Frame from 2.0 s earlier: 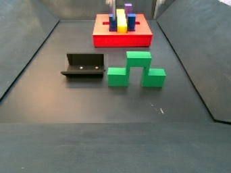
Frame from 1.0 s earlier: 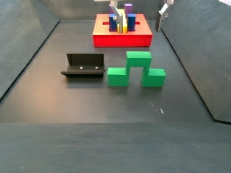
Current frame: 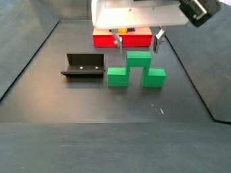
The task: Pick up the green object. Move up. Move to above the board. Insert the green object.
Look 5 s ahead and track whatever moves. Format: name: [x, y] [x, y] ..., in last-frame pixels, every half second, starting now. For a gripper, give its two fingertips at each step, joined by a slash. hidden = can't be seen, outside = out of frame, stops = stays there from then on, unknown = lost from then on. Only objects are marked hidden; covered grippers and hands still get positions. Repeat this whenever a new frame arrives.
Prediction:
green arch-shaped block: [136, 70] [136, 70] [137, 69] [137, 69] [137, 69] [138, 68] [139, 55] [145, 18] [149, 0] hidden hidden
gripper: [121, 53]/[153, 51] [122, 61]/[152, 60] [122, 66]/[151, 64] [129, 64]/[142, 64] [129, 64]/[143, 64] [130, 64]/[143, 63] [131, 50]/[146, 49] outside outside outside outside

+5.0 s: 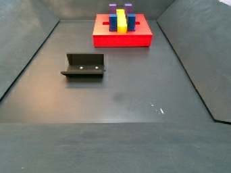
green arch-shaped block: hidden hidden hidden [119, 0] [117, 1] [121, 5] [123, 7] [122, 8] [122, 10] [122, 12] [121, 15]
gripper: outside outside outside outside outside outside [117, 0]/[126, 0] [116, 2]/[125, 2] [116, 4]/[125, 4] [116, 7]/[125, 7] [115, 7]/[124, 7]

